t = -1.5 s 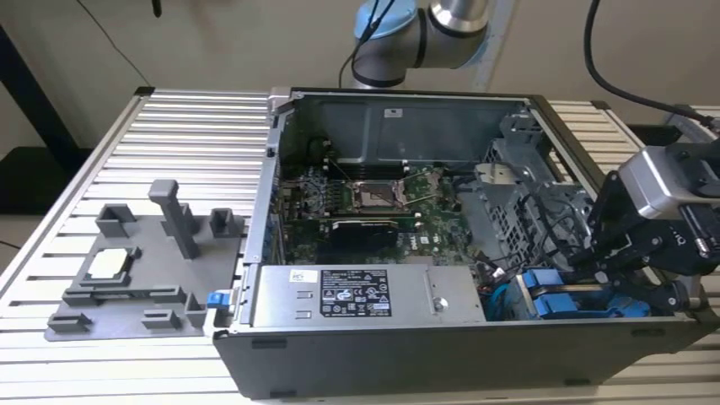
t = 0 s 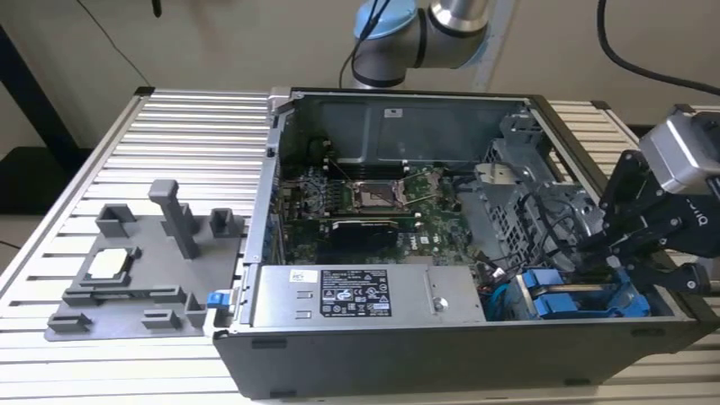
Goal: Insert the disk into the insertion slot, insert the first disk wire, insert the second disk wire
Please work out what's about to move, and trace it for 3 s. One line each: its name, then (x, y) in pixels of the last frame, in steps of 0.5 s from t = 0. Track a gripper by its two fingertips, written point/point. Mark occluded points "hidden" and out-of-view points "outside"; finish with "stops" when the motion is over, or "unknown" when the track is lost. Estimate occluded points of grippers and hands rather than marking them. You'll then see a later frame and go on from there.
gripper: (589, 247)/(594, 260) (598, 236)/(603, 250) (607, 232)/(613, 245) (619, 231)/(626, 245) (620, 219)/(637, 252) (620, 217)/(638, 251) (628, 232)/(633, 243)

